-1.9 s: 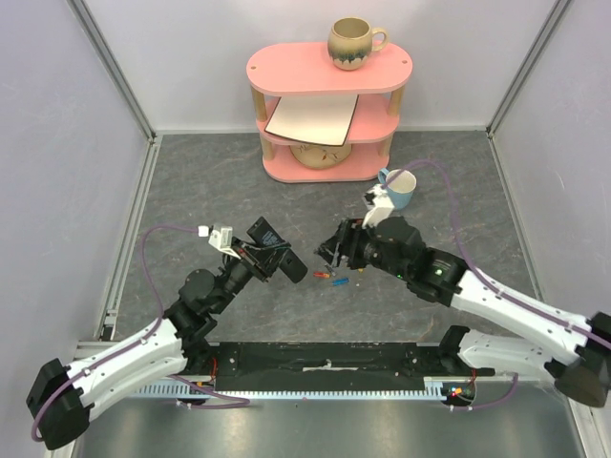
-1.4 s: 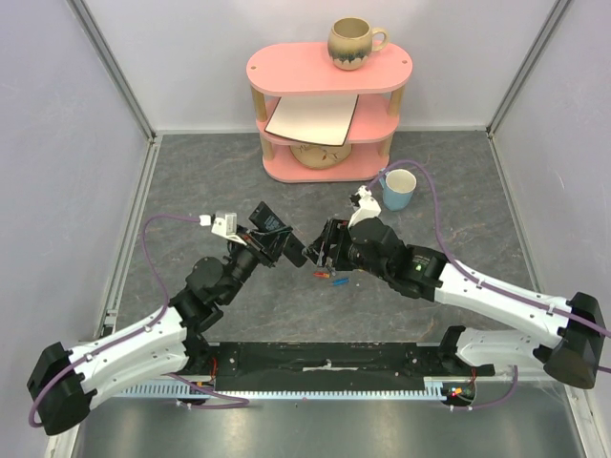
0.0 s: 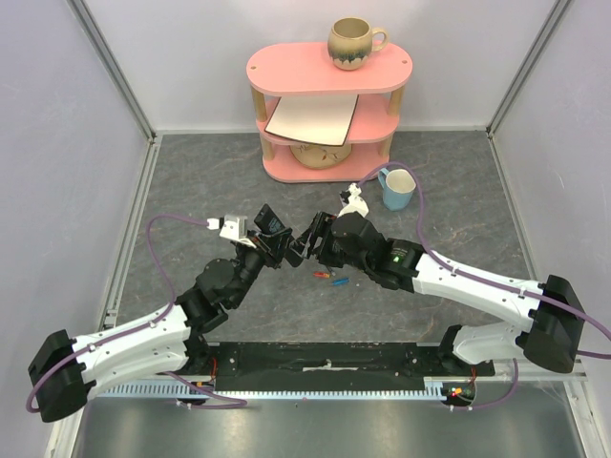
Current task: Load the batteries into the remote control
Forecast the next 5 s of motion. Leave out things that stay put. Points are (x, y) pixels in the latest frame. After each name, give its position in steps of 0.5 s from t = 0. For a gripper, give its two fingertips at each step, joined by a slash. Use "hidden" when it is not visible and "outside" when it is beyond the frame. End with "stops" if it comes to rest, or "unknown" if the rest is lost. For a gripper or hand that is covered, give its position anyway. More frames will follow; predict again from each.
black remote control: (280, 236) (279, 236) (277, 236) (274, 236) (272, 235) (270, 232) (268, 227) stops
black battery cover: (295, 257) (294, 257) (291, 256) (288, 256) (285, 255) (284, 251) (284, 245) stops
robot's left gripper: (285, 226)/(289, 227) (285, 226)/(289, 227) (283, 225)/(287, 226) (279, 227)/(284, 228) (277, 226)/(282, 227) (276, 224)/(281, 225) (272, 217)/(277, 218) (272, 213)/(277, 214) (275, 214)/(280, 216) stops
robot's right gripper: (293, 244)/(313, 250) (293, 243)/(312, 250) (291, 243)/(309, 249) (286, 245)/(297, 249) (285, 245)/(294, 249) (284, 244)/(294, 248) (290, 252)/(301, 255) (290, 240)/(312, 246) (284, 234)/(306, 240) stops

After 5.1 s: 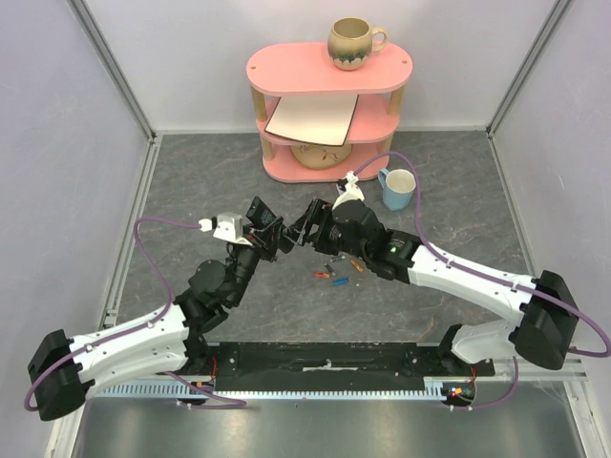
black remote control: (271, 225) (271, 225) (268, 224) (268, 225) (267, 224) (267, 224) (266, 224) (266, 224) (260, 212) (266, 215) (286, 225)
black battery cover: (287, 243) (286, 244) (281, 243) (281, 244) (280, 243) (279, 243) (279, 242) (279, 242) (279, 226) (285, 233) (299, 249)
robot's left gripper: (276, 215)/(282, 216) (275, 215)/(281, 216) (273, 215)/(279, 216) (273, 215)/(279, 216) (272, 215)/(277, 216) (270, 214)/(276, 215) (270, 214)/(275, 215) (270, 214)/(276, 215) (263, 199)/(269, 201) (271, 205)/(276, 206) (295, 218)/(298, 219)
robot's right gripper: (285, 232)/(306, 238) (284, 233)/(304, 239) (281, 233)/(300, 239) (280, 234)/(300, 240) (280, 233)/(299, 239) (279, 232)/(298, 238) (279, 233)/(298, 239) (281, 233)/(299, 239) (297, 248)/(317, 254) (305, 240)/(326, 237) (314, 250)/(334, 235)

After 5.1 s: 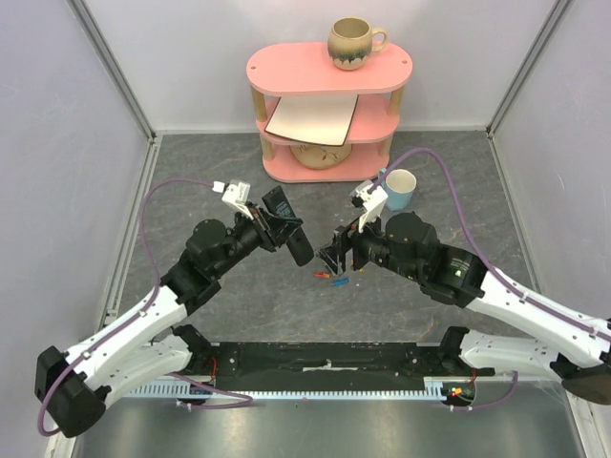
black remote control: (288, 226) (287, 250) (280, 259) (279, 254) (279, 253) (278, 254) stops
black battery cover: (301, 251) (300, 274) (295, 278) (293, 271) stops
robot's left gripper: (297, 219)/(301, 220) (302, 239)/(305, 239) (284, 251)/(288, 250) (280, 247)/(284, 247) (282, 244)/(287, 244) (280, 246)/(285, 246) stops
robot's right gripper: (317, 249)/(337, 233) (331, 253)/(358, 242) (336, 262)/(364, 258) (322, 269)/(349, 264) (312, 268)/(337, 268) (297, 264)/(318, 268) (295, 264)/(311, 269) (309, 282)/(317, 283) (314, 282)/(320, 283) (317, 271)/(323, 273) (300, 262)/(316, 266)

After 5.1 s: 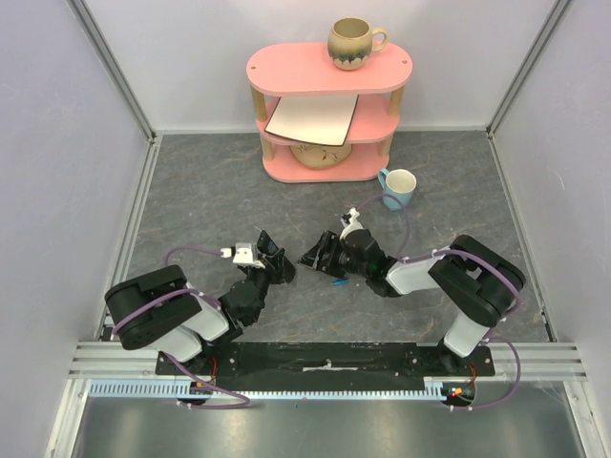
robot's right gripper: (298, 261)/(314, 266) (289, 266)/(305, 271) (287, 263)/(302, 269) (287, 262)/(302, 269) (281, 260)/(296, 265) (280, 261)/(292, 265) (279, 261)/(292, 266) (278, 261)/(291, 266) (280, 261)/(293, 265) (282, 262)/(295, 266) (284, 263)/(298, 267)

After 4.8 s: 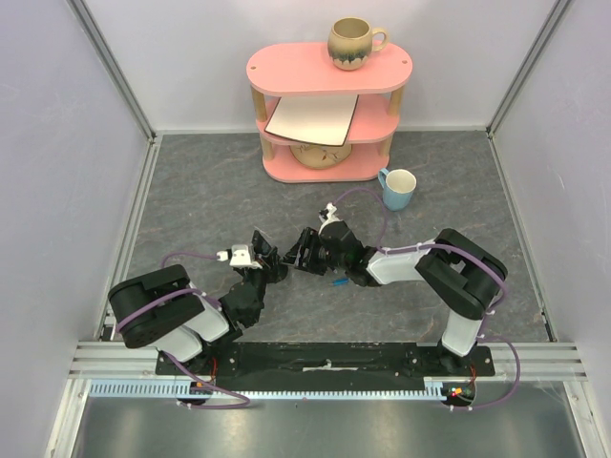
black battery cover: (283, 271) (284, 272) (284, 272) (284, 272) (284, 272) (284, 272) (285, 273) (287, 273) (307, 278) (315, 282) (316, 282)
robot's right gripper: (283, 262)/(297, 267) (285, 263)/(299, 267) (287, 263)/(301, 268) (289, 264)/(304, 268) (288, 264)/(304, 268) (288, 264)/(306, 268) (288, 264)/(307, 267) (287, 264)/(308, 267) (293, 257)/(315, 255) (324, 278)/(344, 273) (311, 286)/(332, 279)

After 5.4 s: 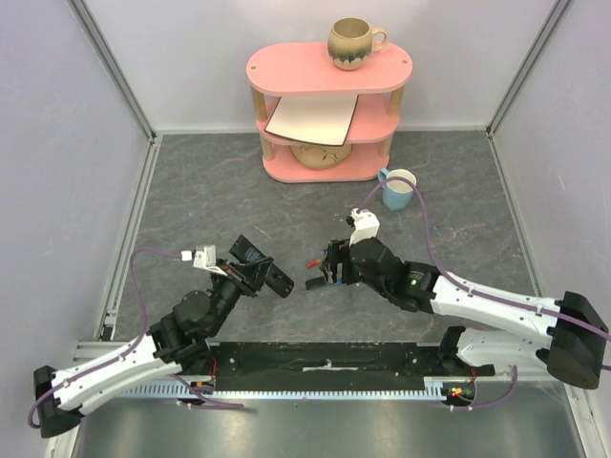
black remote control: (262, 266) (272, 267) (281, 257) (289, 266) (286, 269) (283, 271) stops
robot's left gripper: (268, 257)/(271, 257) (289, 267)/(293, 268) (296, 254)/(298, 254) (299, 262)/(300, 263) (296, 264)/(296, 265) (290, 263)/(291, 264) stops
robot's right gripper: (321, 265)/(345, 259) (332, 263)/(356, 256) (348, 253)/(374, 248) (355, 251)/(382, 246) (355, 252)/(377, 247) (354, 261)/(368, 256) (357, 262)/(366, 259) (352, 262)/(361, 259) (351, 256)/(358, 253) stops

